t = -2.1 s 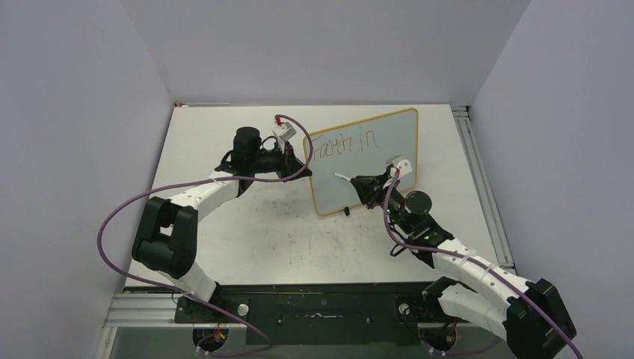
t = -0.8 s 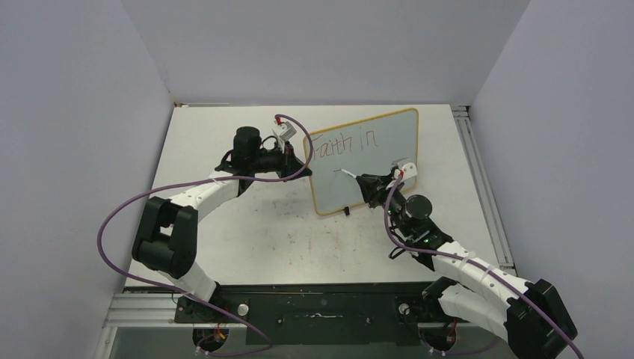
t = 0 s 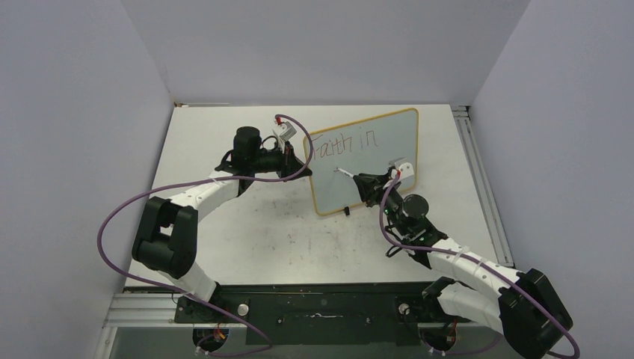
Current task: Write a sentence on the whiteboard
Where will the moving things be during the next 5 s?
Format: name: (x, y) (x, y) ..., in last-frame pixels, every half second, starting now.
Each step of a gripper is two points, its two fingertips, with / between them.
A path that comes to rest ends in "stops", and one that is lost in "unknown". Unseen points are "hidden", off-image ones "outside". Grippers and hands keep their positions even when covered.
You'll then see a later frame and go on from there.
white marker pen: (355, 178) (359, 189) stops
robot's right gripper: (356, 175)/(360, 174) (359, 188)/(363, 186) (362, 179)/(366, 178) (360, 180)/(364, 179) (363, 185)/(368, 184) (362, 180)/(367, 178) (359, 177)/(363, 175) (362, 187)/(366, 185) stops

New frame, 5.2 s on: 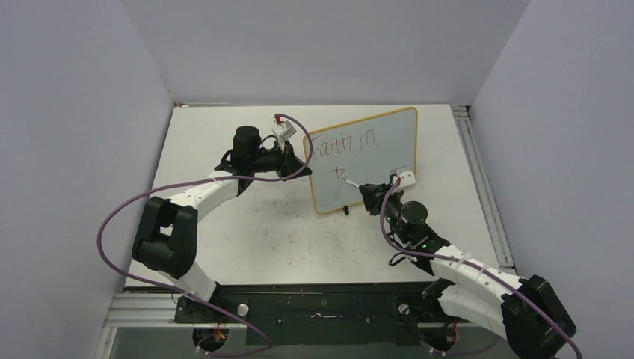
robot's right gripper: (361, 186)/(366, 184) (362, 185)/(366, 184) (363, 183)/(367, 182) (364, 182)/(369, 181) (368, 178)/(373, 177) (367, 175)/(371, 174) (367, 177)/(371, 176) (367, 183)/(372, 182) (367, 173)/(371, 172) (370, 180)/(374, 179) (370, 180)/(374, 179)

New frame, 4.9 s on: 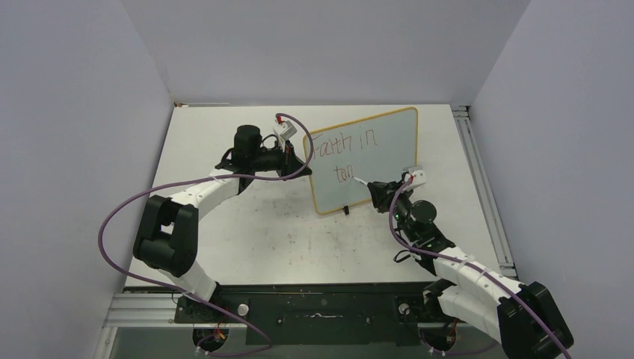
white marker pen: (369, 184) (370, 174) (374, 179) (375, 184) (378, 182) (381, 178) stops
robot's right gripper: (370, 182)/(374, 181) (370, 170)/(374, 169) (376, 175)/(380, 174) (376, 183)/(380, 183) (379, 180)/(383, 179) (381, 177)/(385, 176) (381, 174)/(385, 173) (379, 174)/(383, 173) (380, 177)/(384, 176) (381, 175)/(385, 174) (381, 171)/(385, 170)

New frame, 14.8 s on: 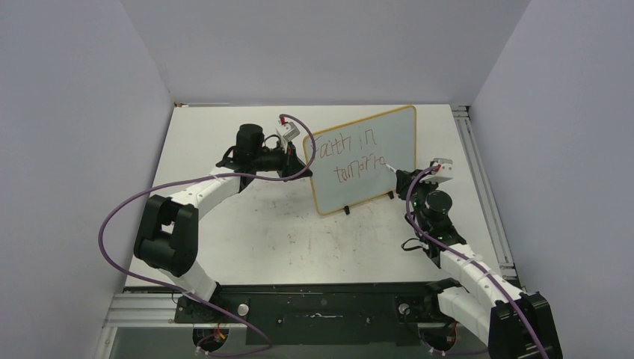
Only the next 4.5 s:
white marker pen: (397, 172) (398, 168) (398, 166) (399, 165) (400, 165) (401, 168) (401, 170) (402, 163) (403, 159) (403, 156)
robot's right gripper: (399, 171)/(404, 171) (401, 165)/(405, 166) (401, 164)/(405, 165) (402, 169)/(406, 170) (402, 163)/(407, 164) (403, 163)/(407, 163) (403, 171)/(407, 172) (404, 161)/(409, 162) (409, 156)/(413, 157) (405, 155)/(410, 156)

